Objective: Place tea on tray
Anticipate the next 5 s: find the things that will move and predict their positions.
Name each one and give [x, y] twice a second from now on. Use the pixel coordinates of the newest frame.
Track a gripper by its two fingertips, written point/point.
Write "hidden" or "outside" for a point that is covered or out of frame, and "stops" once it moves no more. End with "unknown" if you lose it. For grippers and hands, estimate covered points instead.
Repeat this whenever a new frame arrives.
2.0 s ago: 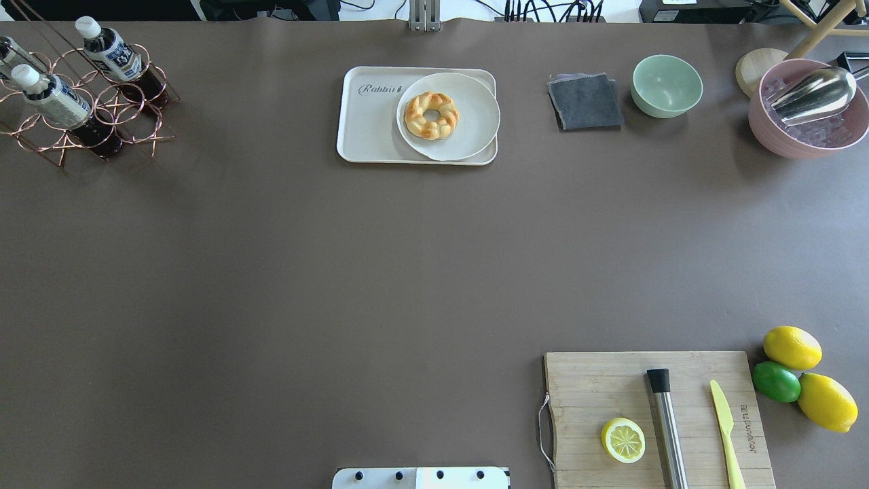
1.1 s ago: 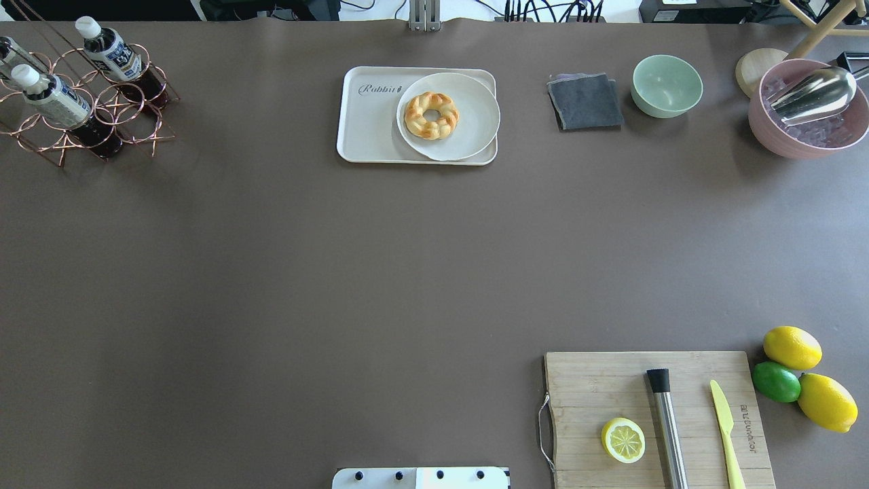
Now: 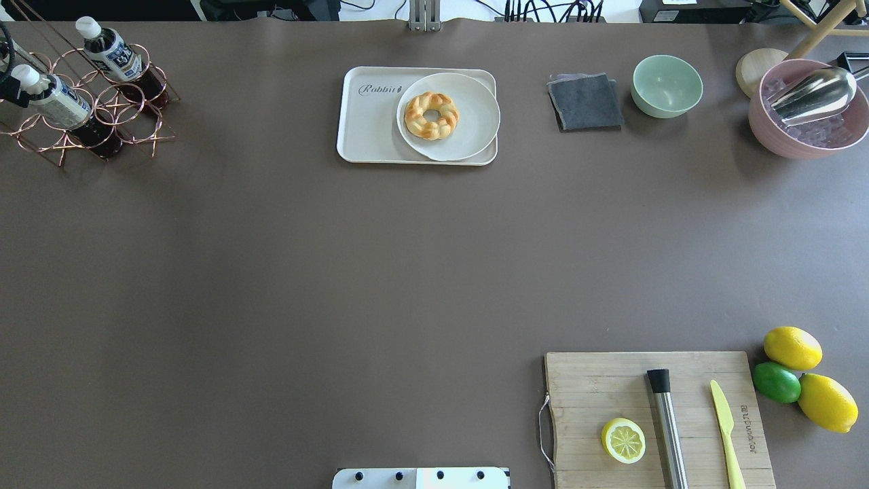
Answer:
tea bottle with white cap: [71, 113] [74, 115] [77, 117] [76, 111] [50, 62] [48, 41] [166, 88] [316, 207] [385, 262] [405, 279] [409, 283]
tea bottle with white cap: [20, 68] [19, 75] [17, 83] [19, 96] [31, 113] [31, 113] [31, 113] hidden [31, 113] [31, 113] hidden
robot's left gripper: outside/[29, 103] [7, 75]/[52, 81] [30, 87]/[48, 89] [24, 72]/[42, 72] outside outside [166, 71]/[193, 66] [320, 203]/[345, 197] [385, 255]/[407, 250] [398, 269]/[421, 265] [373, 262]/[437, 248]

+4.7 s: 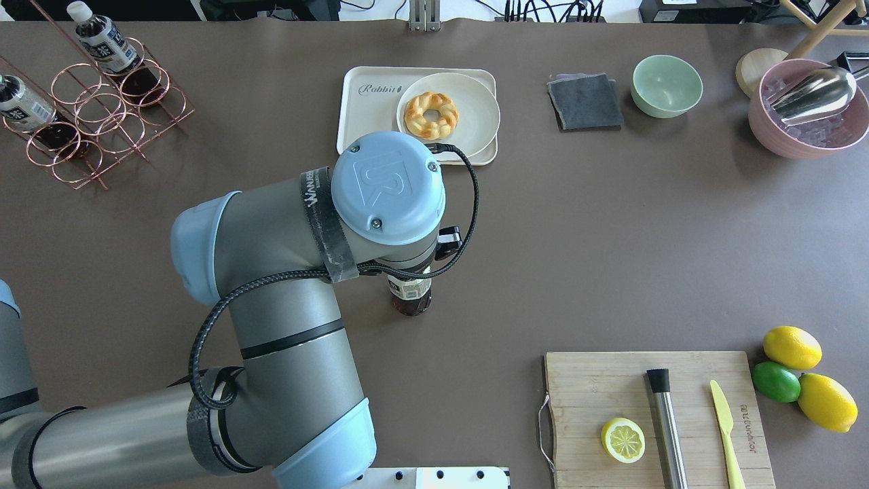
tea bottle with white cap: [409, 283] [409, 283] [409, 283] [409, 283] [409, 283] [409, 283] [409, 283] [410, 247] hidden hidden hidden
robot's left gripper: [393, 270]/[428, 263] [359, 252]/[427, 238] [276, 235]/[347, 230] [189, 198]/[259, 203] [158, 182]/[228, 194] [153, 180]/[222, 192] [150, 180]/[220, 192] [148, 182]/[219, 193] [125, 196]/[197, 206] [23, 179]/[95, 196] outside
robot's right gripper: outside outside [649, 144]/[704, 149] [468, 220]/[532, 232] [405, 274]/[472, 278] [387, 266]/[445, 269] [386, 263]/[425, 264] [395, 220]/[418, 221] [362, 68]/[385, 69] [352, 27]/[373, 29] [345, 37]/[365, 41]

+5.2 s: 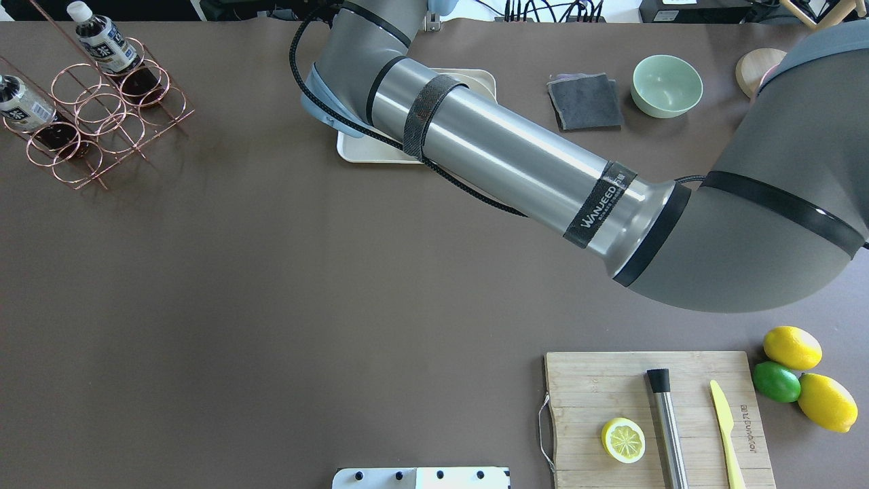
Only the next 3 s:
robot's right gripper: [337, 31]/[370, 37] outside/[394, 0] [478, 31]/[540, 26] [688, 81]/[746, 60] outside outside outside

